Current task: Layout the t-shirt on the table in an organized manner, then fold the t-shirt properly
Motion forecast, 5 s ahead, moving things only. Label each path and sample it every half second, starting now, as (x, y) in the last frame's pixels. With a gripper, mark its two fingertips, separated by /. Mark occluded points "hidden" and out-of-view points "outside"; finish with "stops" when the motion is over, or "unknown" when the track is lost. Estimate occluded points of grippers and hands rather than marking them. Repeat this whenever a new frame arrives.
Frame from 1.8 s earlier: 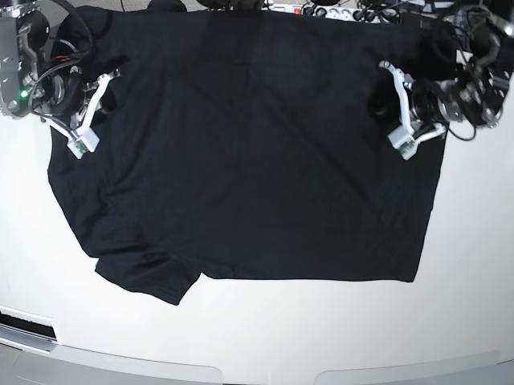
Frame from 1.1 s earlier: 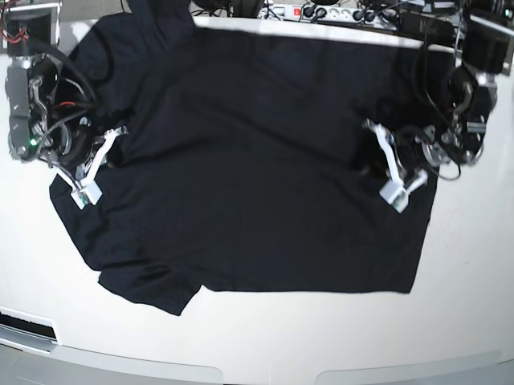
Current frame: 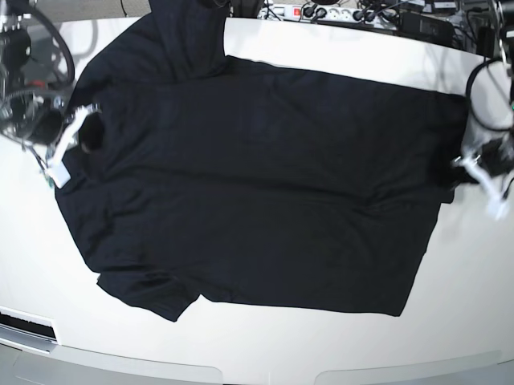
black t-shirt: (247, 176) (247, 176) (247, 176) (259, 172) (267, 169) (267, 169) (267, 169) (267, 169) (267, 169) (266, 170) (262, 161)
robot's left gripper: (445, 184)/(445, 184) (484, 114)/(468, 117) (466, 100)/(448, 98) (433, 96)/(433, 96) (460, 105)/(459, 105) (459, 107)/(459, 108) (459, 109)/(458, 109) (459, 110)/(458, 110) (459, 111)/(458, 111) (455, 109)/(455, 109) (453, 84)/(453, 84)
robot's right gripper: (103, 148)/(102, 148) (108, 118)/(108, 118) (109, 117)/(108, 118) (111, 113)/(110, 114) (104, 83)/(102, 83) (140, 38)/(122, 40) (137, 32)/(119, 31) (153, 22)/(138, 22) (168, 24)/(158, 25) (169, 26)/(168, 26) (104, 47)/(102, 48)

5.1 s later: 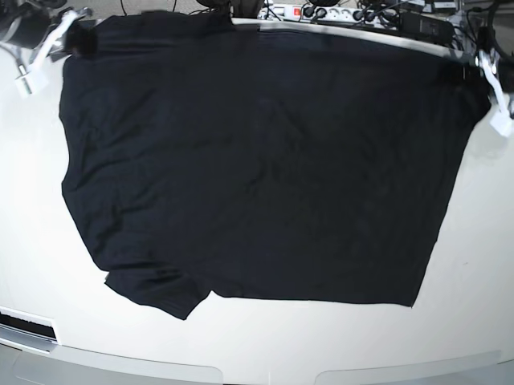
black t-shirt: (261, 159) (262, 146) (261, 144) (258, 148) (253, 158) (252, 166) (253, 170) (254, 172) stops
robot's left gripper: (451, 73)/(450, 73) (447, 42)/(447, 42) (446, 36)/(446, 36) (445, 67)/(445, 67) (451, 91)/(450, 91) (462, 114)/(461, 114) (467, 134)/(467, 133) (487, 154)/(463, 148) (484, 147)/(460, 139) (482, 147)/(458, 139) (479, 145)/(455, 138)
robot's right gripper: (94, 52)/(93, 52) (96, 30)/(95, 30) (97, 24)/(96, 25) (94, 54)/(93, 54) (92, 82)/(90, 83) (86, 100)/(85, 100) (98, 105)/(96, 106) (103, 118)/(84, 124) (134, 63)/(115, 68) (147, 43)/(129, 44) (180, 45)/(163, 49)

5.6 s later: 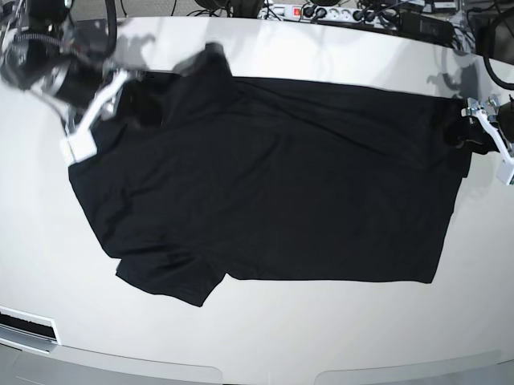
black t-shirt: (257, 178) (259, 180) (259, 181) (259, 181) (259, 181) (259, 181) (259, 181) (239, 174) (239, 174) (239, 173) (239, 164)
robot's left gripper: (479, 143)/(455, 136) (479, 143)/(455, 136) (479, 143)/(455, 136) (481, 144)/(457, 137) (469, 137)/(469, 137) (446, 139)/(446, 139) (422, 118)/(422, 118) (443, 126)/(443, 126) (423, 132)/(423, 132) (410, 109)/(410, 109) (429, 91)/(428, 91)
robot's right gripper: (160, 123)/(159, 124) (155, 182)/(153, 183) (152, 211)/(151, 211) (110, 225)/(81, 227) (141, 132)/(138, 134) (138, 125)/(137, 126) (139, 114)/(138, 115) (110, 109)/(109, 109) (114, 101)/(113, 102) (113, 94)/(112, 95) (116, 75)/(115, 76)

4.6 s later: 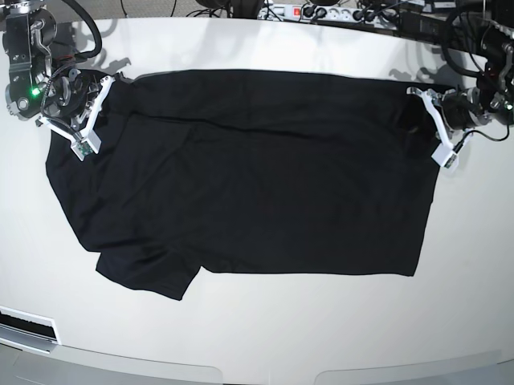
black t-shirt: (239, 172) (239, 162) (239, 144) (240, 138) (241, 132) (240, 128) (240, 124) stops
robot's left gripper: (413, 109)/(413, 109) (429, 89)/(429, 89) (424, 62)/(424, 62) (454, 68)/(454, 68) (451, 59)/(450, 59) (448, 70)/(447, 70) (454, 108)/(449, 105) (475, 193)/(454, 190) (440, 210)/(421, 215) (404, 223)/(385, 227) (404, 223)/(403, 223)
robot's right gripper: (113, 93)/(112, 94) (118, 66)/(117, 67) (118, 56)/(117, 56) (110, 56)/(109, 57) (108, 39)/(108, 40) (107, 40)/(106, 41) (105, 67)/(94, 74) (109, 78)/(98, 85) (110, 79)/(99, 87) (110, 80)/(98, 87) (101, 180)/(78, 188)

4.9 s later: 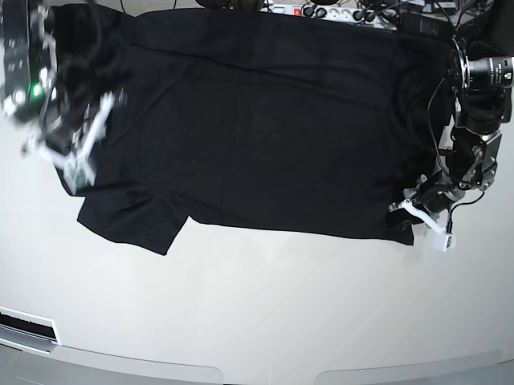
black t-shirt: (239, 124) (239, 124) (239, 124) (240, 126) (246, 137) (252, 148) (257, 156) (254, 144) (257, 133) (258, 121) (260, 111)
robot's left gripper: (400, 224)/(399, 224) (407, 221)/(406, 221) (407, 221)/(406, 221) (405, 221)/(405, 221) (405, 221)/(405, 221) (423, 250)/(422, 251) (425, 257)/(425, 257) (417, 232)/(416, 231) (429, 221)/(429, 221) (447, 205)/(447, 205) (454, 178)/(453, 178)
robot's right gripper: (105, 149)/(88, 156) (72, 231)/(50, 231) (76, 221)/(64, 209) (106, 224)/(93, 213) (112, 238)/(111, 238) (124, 269)/(122, 269) (131, 262)/(129, 262) (125, 232)/(123, 233) (130, 190)/(128, 192) (114, 182)/(112, 184) (115, 144)/(114, 145)

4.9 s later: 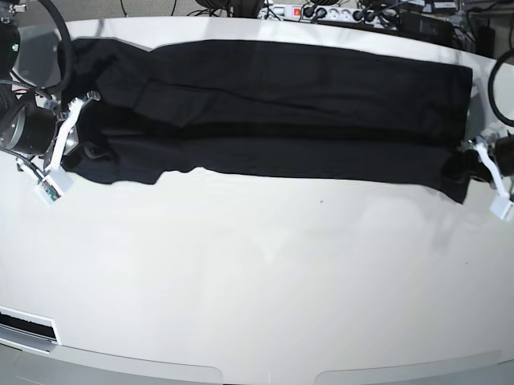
black t-shirt: (260, 112) (259, 107) (257, 107) (257, 107) (257, 107) (257, 107) (257, 107) (256, 105) (263, 107) (272, 110) (281, 113)
robot's left gripper: (455, 177)/(454, 176) (450, 159)/(445, 157) (459, 172)/(444, 167) (464, 189)/(450, 185) (501, 154)/(485, 153) (498, 114)/(483, 117) (468, 126)/(453, 130) (425, 123)/(420, 123) (462, 141)/(459, 141) (475, 150)/(473, 150) (428, 146)/(426, 145)
robot's right gripper: (110, 149)/(109, 151) (119, 127)/(102, 143) (88, 158)/(87, 158) (135, 130)/(134, 131) (138, 109)/(137, 109) (138, 108)/(137, 109) (139, 109)/(138, 109) (139, 109)/(138, 109) (155, 125)/(154, 125) (155, 134)/(154, 135) (152, 140)/(151, 140)

